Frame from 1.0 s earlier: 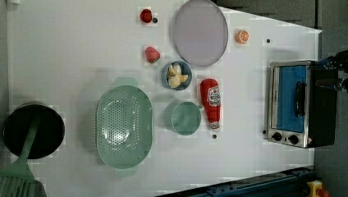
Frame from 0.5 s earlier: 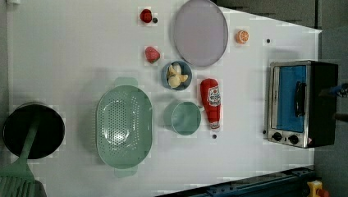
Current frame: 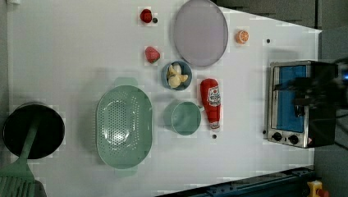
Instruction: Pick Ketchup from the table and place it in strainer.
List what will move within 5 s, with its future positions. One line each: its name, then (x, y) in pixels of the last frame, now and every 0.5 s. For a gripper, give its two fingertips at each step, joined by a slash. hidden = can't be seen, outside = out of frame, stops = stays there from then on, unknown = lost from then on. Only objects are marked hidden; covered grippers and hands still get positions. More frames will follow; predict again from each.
red ketchup bottle: (211, 102) (211, 102) (211, 102) (211, 101) (214, 100) (227, 99) (252, 94) (228, 99) (174, 117) (140, 123) (127, 127)
black two-finger gripper: (275, 87)/(294, 102) (236, 98)/(255, 99) (215, 102)/(233, 102) (206, 106)/(220, 105) (209, 105)/(220, 105) (222, 103)/(234, 103) (245, 100)/(259, 101) (221, 107)/(235, 108) (165, 125)/(180, 128) (130, 126)/(144, 129) (120, 130)/(134, 131)

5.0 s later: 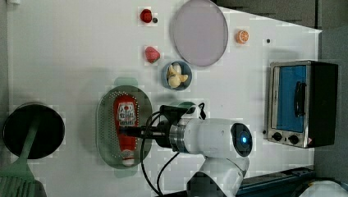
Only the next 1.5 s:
black two-finger gripper: (119, 130)/(133, 131) (144, 110)/(164, 116) (224, 80)/(244, 96) (298, 90)/(313, 114)

